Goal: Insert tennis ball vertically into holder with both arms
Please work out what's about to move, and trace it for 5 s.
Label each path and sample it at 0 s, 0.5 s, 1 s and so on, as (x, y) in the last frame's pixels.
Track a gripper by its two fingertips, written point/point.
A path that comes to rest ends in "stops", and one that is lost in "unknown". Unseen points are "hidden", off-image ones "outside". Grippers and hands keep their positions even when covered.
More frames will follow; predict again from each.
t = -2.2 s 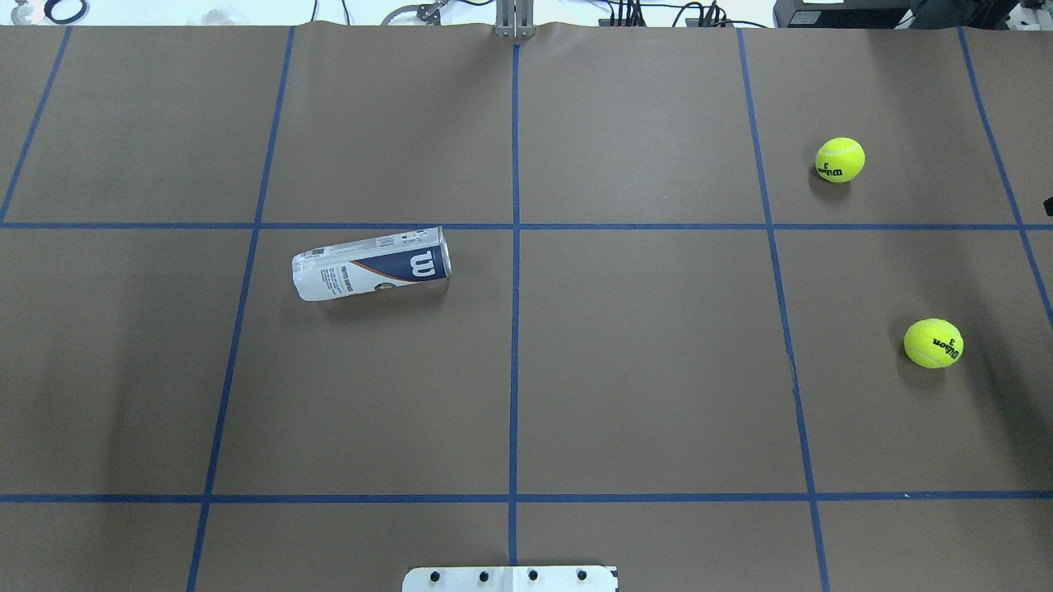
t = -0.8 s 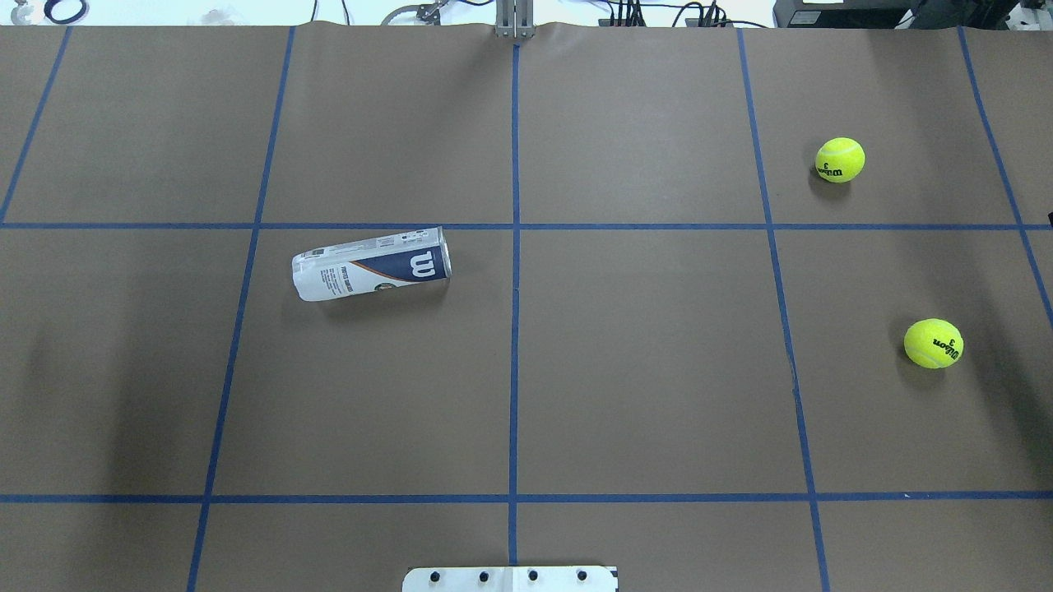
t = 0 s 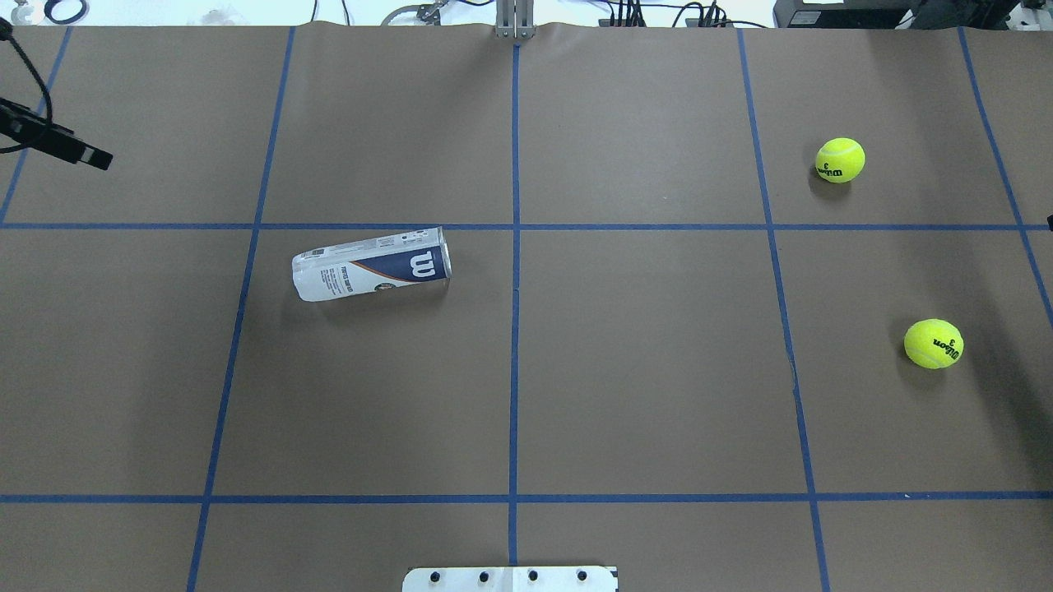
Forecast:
robot's left gripper: (114, 139)/(147, 165) (225, 147)/(260, 175) (328, 157)/(359, 191) (370, 138)/(393, 185) (412, 147)/(433, 200) (430, 177)/(446, 233) (428, 207)/(440, 263) (437, 214)/(448, 270) (436, 218)/(446, 274) stops

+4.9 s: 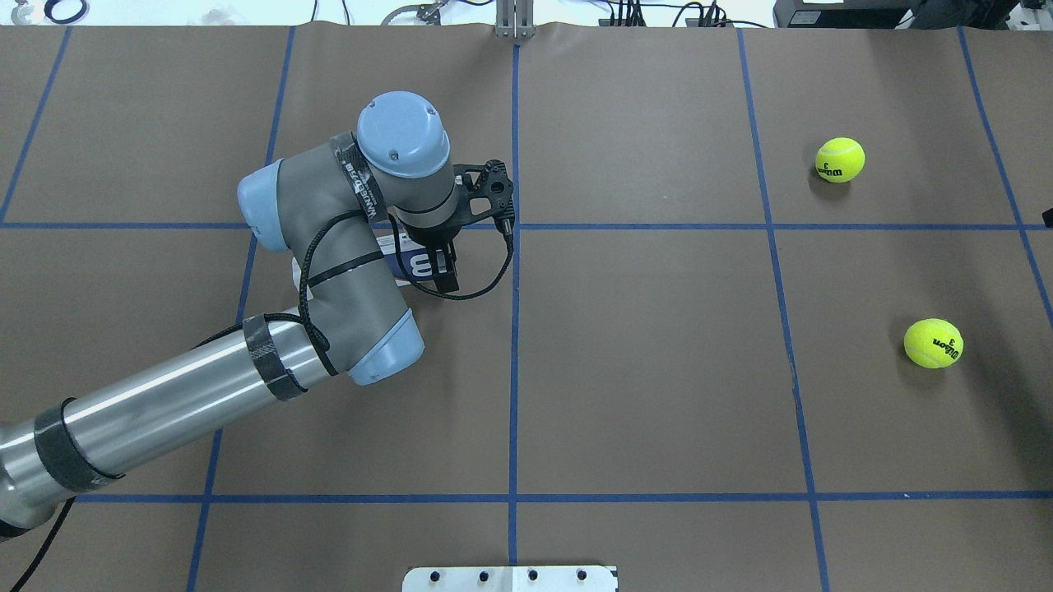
Wilson tennis ball can: (372, 265) (372, 265) (372, 265) (372, 265) (376, 260) (400, 223) (446, 193) (491, 171) (517, 191) (541, 235) (546, 252)
robot's left gripper: (439, 225)/(448, 280) (438, 228)/(447, 282) (439, 226)/(448, 280) (439, 225)/(448, 279) (445, 226)/(452, 271) (459, 176)/(471, 226) (506, 121)/(532, 171) (512, 92)/(548, 139) (525, 131)/(564, 174) (533, 180)/(571, 224) (532, 190)/(570, 234)
robot's right gripper: (1042, 224)/outside (1041, 223)/outside (1038, 224)/outside (1036, 225)/outside (1036, 224)/outside (1035, 224)/outside (1031, 225)/outside (1028, 217)/outside (1022, 206)/outside (1019, 201)/outside (1001, 194)/(1051, 188)

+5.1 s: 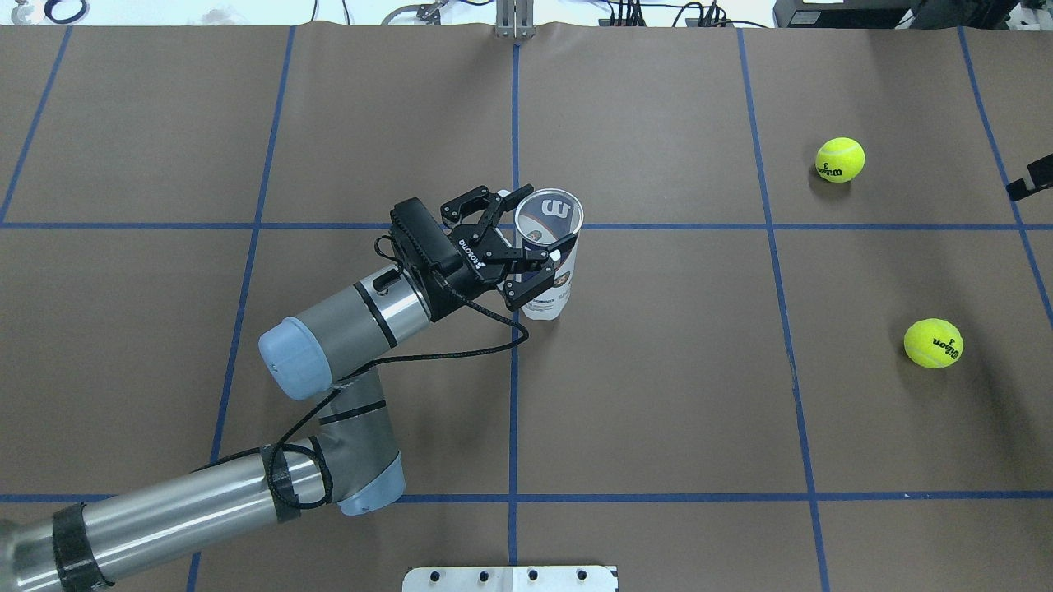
Wilson tennis ball can: (546, 253) (535, 247) (525, 241) stops
yellow tennis ball: (933, 344) (933, 344) (933, 344) (933, 344) (933, 344) (933, 344) (933, 344) (933, 344) (922, 327) (848, 269) (735, 233)
robot's left gripper: (530, 188)/(568, 232) (506, 173)/(547, 215) (496, 176)/(538, 217) (500, 182)/(542, 222) stops
robot's right gripper: (998, 194)/(1050, 187) (980, 197)/(1029, 187) (973, 200)/(1022, 190) (955, 243)/(1006, 236) (907, 307)/(962, 305) (897, 333)/(956, 329) (899, 340)/(958, 333) (903, 342)/(945, 337) (895, 327)/(937, 325) (825, 253)/(873, 258) (702, 224)/(754, 239)

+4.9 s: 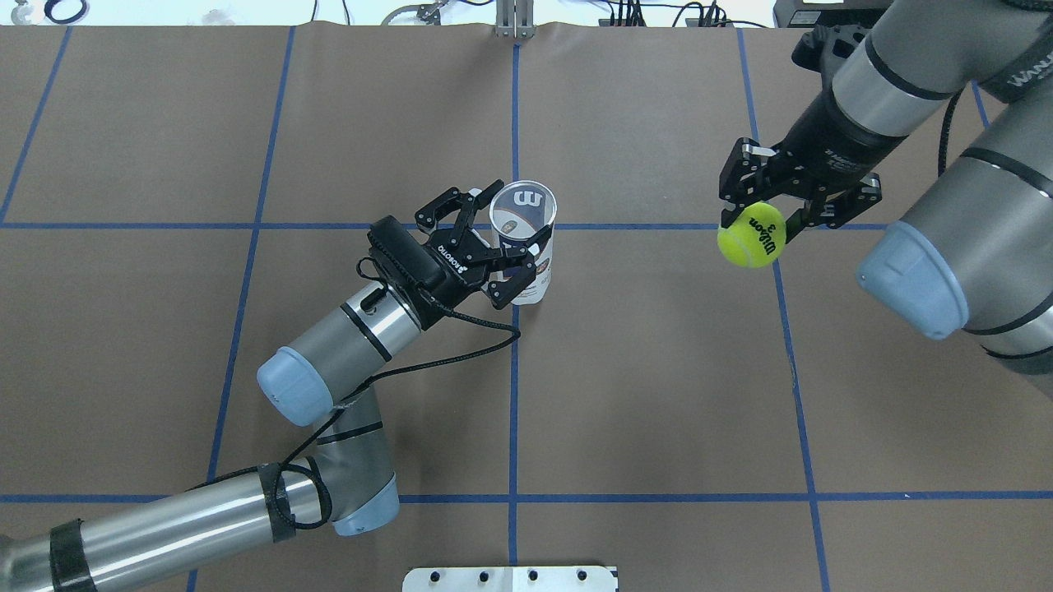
Wilson tennis ball can: (523, 242) (523, 242) (523, 242) (521, 247) (519, 251) (520, 257) (521, 263) (517, 260) stops
yellow tennis ball: (752, 235) (655, 220) (585, 187) (557, 184) (529, 181) (522, 190) (518, 200) (515, 211) (513, 220) (513, 227) (514, 246)
robot's left gripper: (506, 186)/(549, 226) (506, 185)/(549, 225) (506, 185)/(549, 226) (502, 184)/(550, 230) (501, 189)/(550, 236) (506, 206)/(555, 254) (508, 206)/(557, 256) (501, 192)/(551, 241) stops
robot's right gripper: (721, 225)/(772, 239) (622, 206)/(676, 227) (559, 169)/(611, 194) (522, 154)/(574, 180) (505, 165)/(557, 190) (496, 180)/(546, 205) (494, 188)/(544, 212) (492, 199)/(541, 222) (490, 206)/(540, 228) stops

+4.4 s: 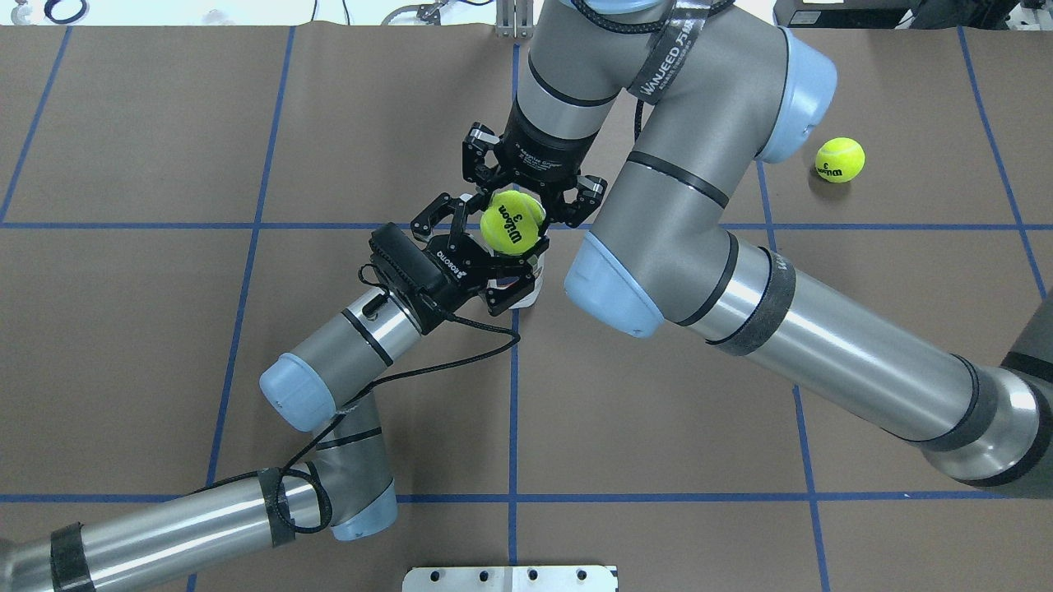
yellow tennis ball: (513, 222) (514, 241) (514, 260) (515, 279) stops
robot's right gripper: (490, 208)/(539, 230) (490, 208)/(541, 231) (475, 196)/(545, 227) (476, 194)/(546, 225) (534, 168)/(603, 203) (691, 117)/(757, 145) (796, 129)/(859, 144) (816, 152)/(875, 158) (816, 158)/(875, 162) (812, 162)/(869, 165) (819, 164)/(855, 166)

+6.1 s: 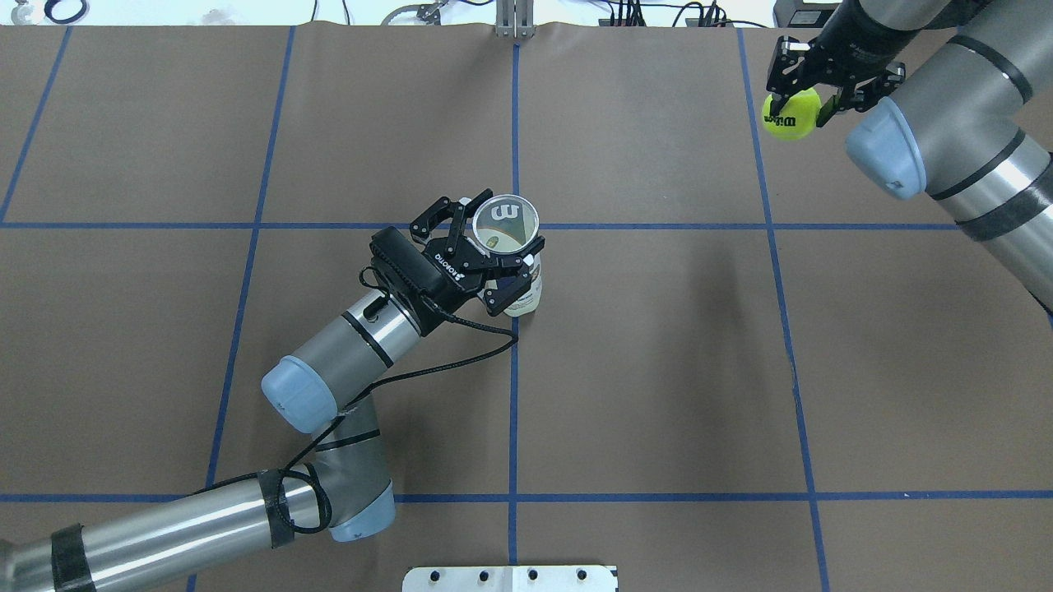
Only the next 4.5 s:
yellow tennis ball: (791, 110) (676, 144) (564, 176) (504, 187) (496, 185) (501, 193) (507, 204) (513, 256) stops
robot's left gripper: (494, 194)/(542, 238) (497, 196)/(543, 238) (498, 196)/(543, 237) (498, 196)/(543, 237) (498, 196)/(544, 237) (498, 196)/(543, 237) (498, 197)/(543, 238) (499, 196)/(545, 238) (506, 185)/(559, 232) (487, 159)/(543, 207)
robot's right gripper: (770, 114)/(810, 124) (651, 142)/(694, 162) (538, 174)/(584, 199) (476, 178)/(520, 203) (474, 177)/(516, 201) (479, 185)/(522, 209) (486, 196)/(530, 221) (475, 187)/(545, 226) (493, 175)/(561, 215) (557, 147)/(623, 184)

